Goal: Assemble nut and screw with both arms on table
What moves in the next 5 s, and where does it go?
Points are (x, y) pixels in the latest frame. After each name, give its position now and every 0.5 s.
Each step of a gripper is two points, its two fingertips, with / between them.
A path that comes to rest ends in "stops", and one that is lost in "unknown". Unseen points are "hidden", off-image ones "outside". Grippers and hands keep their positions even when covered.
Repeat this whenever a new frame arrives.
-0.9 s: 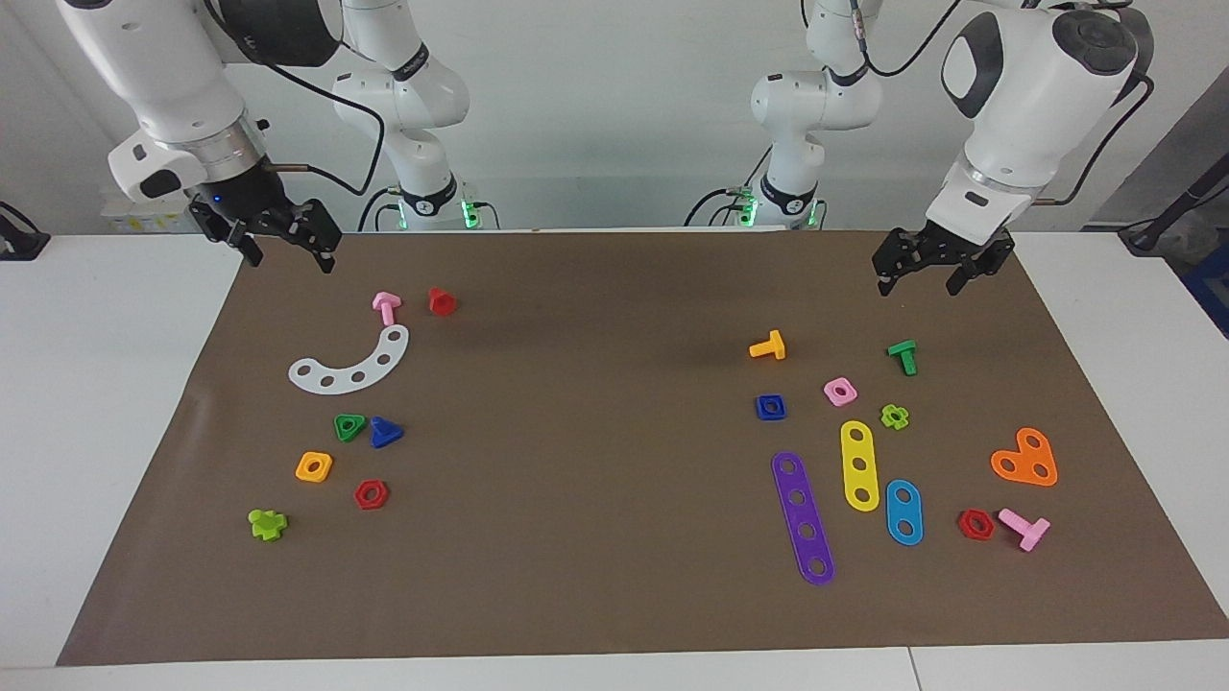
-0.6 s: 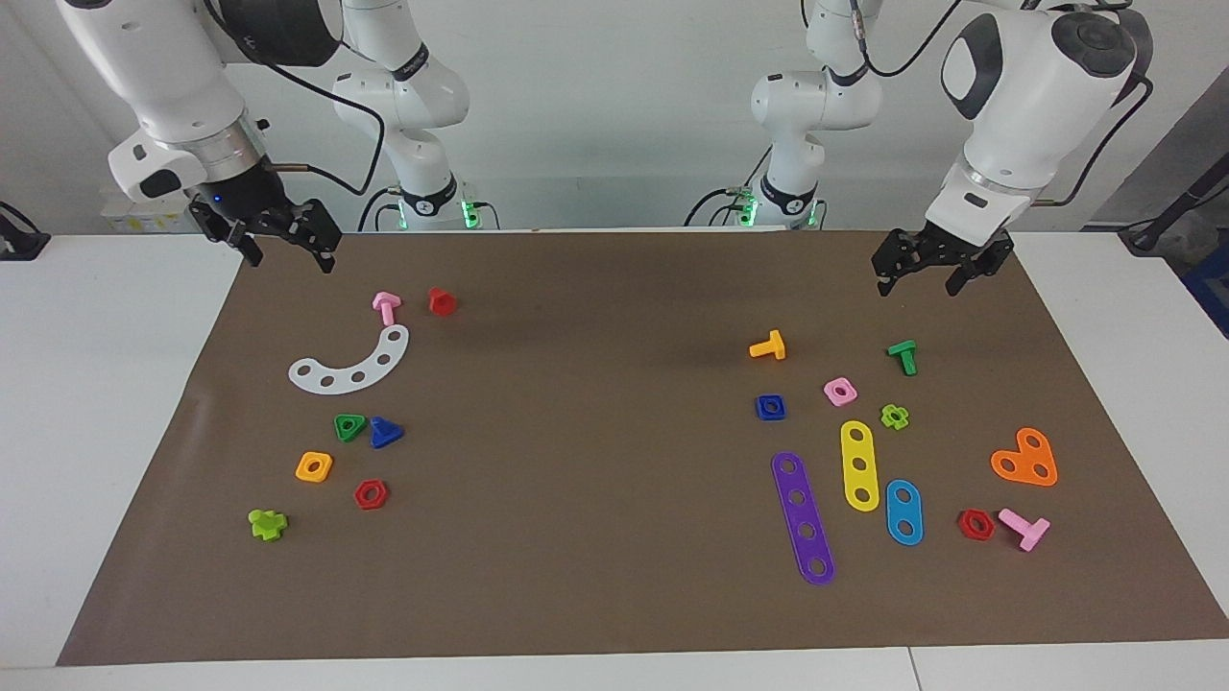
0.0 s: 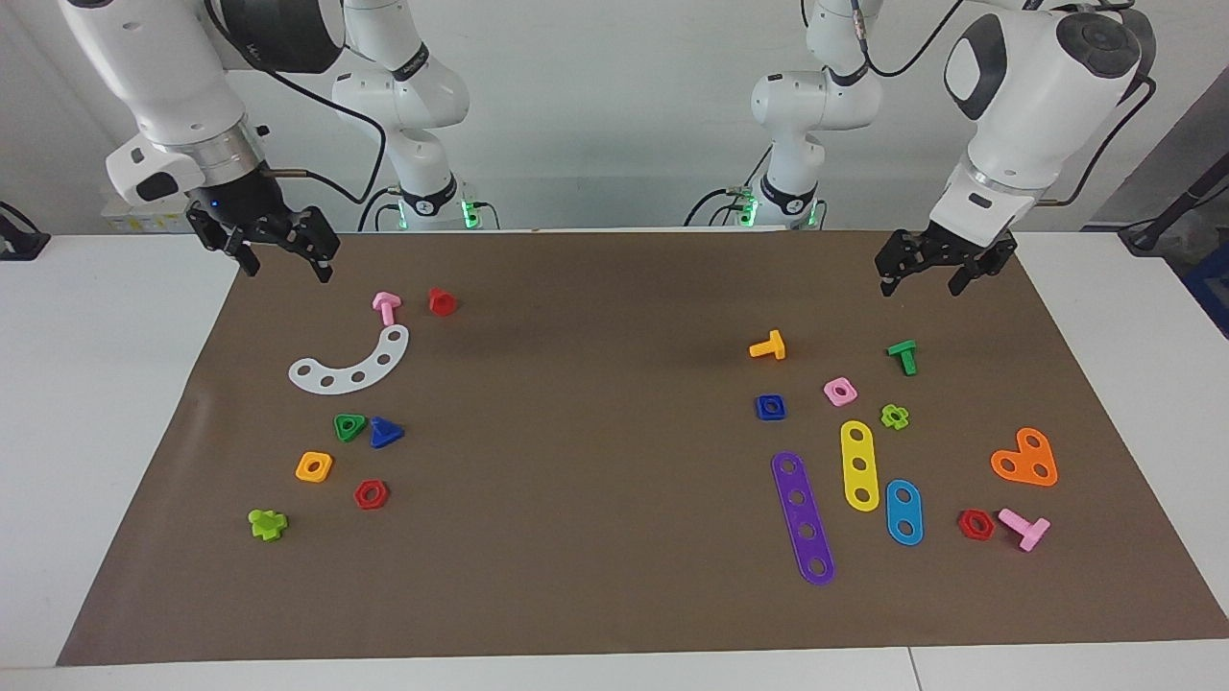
blue triangular-head screw: (384, 432) (384, 432) (384, 432) (384, 432) (384, 432) (384, 432) (384, 432) (384, 432) (386, 427) (478, 406) (589, 399)
robot's left gripper: (891, 290)/(954, 288) (892, 290)/(955, 288) (898, 291)/(960, 288) (865, 306)/(921, 302) (807, 365)/(859, 362) (764, 404)/(810, 401) (749, 408)/(790, 406) (750, 406)/(786, 403) (757, 406)/(784, 405) stops
robot's right gripper: (256, 270)/(322, 276) (266, 298)/(334, 296) (333, 409)/(392, 390) (362, 432)/(401, 414) (369, 431)/(393, 420) (371, 434)/(395, 424) (371, 434)/(395, 424) (375, 432)/(390, 426) (378, 431)/(389, 427) (461, 400)/(474, 397) (605, 395)/(616, 394)

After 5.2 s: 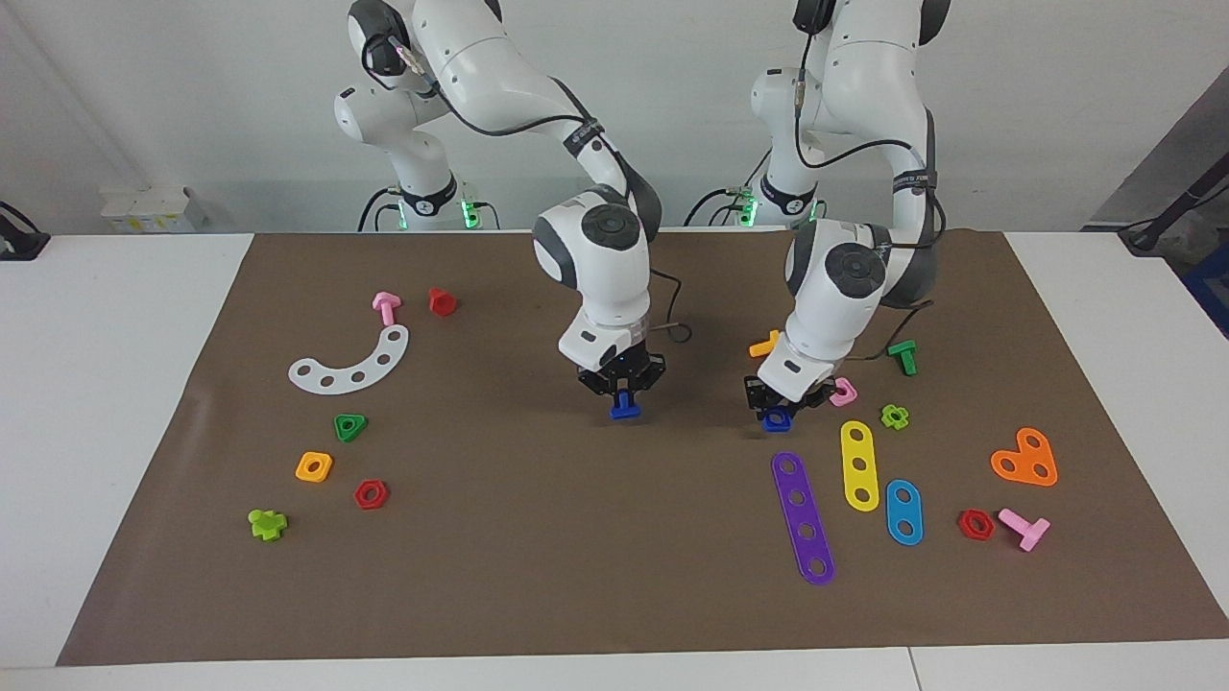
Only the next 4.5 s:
blue square nut: (776, 420) (774, 428) (751, 428) (680, 412) (645, 409) (635, 411) (634, 416) stops
robot's left gripper: (763, 417)/(789, 416) (759, 424)/(785, 423) (739, 422)/(765, 422) (661, 406)/(688, 406) (632, 408)/(659, 409) (623, 409)/(648, 410) (621, 412)/(646, 412) (619, 414)/(647, 415) (611, 414)/(662, 414) (698, 415)/(753, 409)
robot's right gripper: (618, 408)/(629, 407) (617, 417)/(642, 415) (494, 390)/(557, 393) (329, 329)/(396, 334) (237, 267)/(305, 271) (243, 251)/(311, 255) (253, 251)/(322, 254) stops

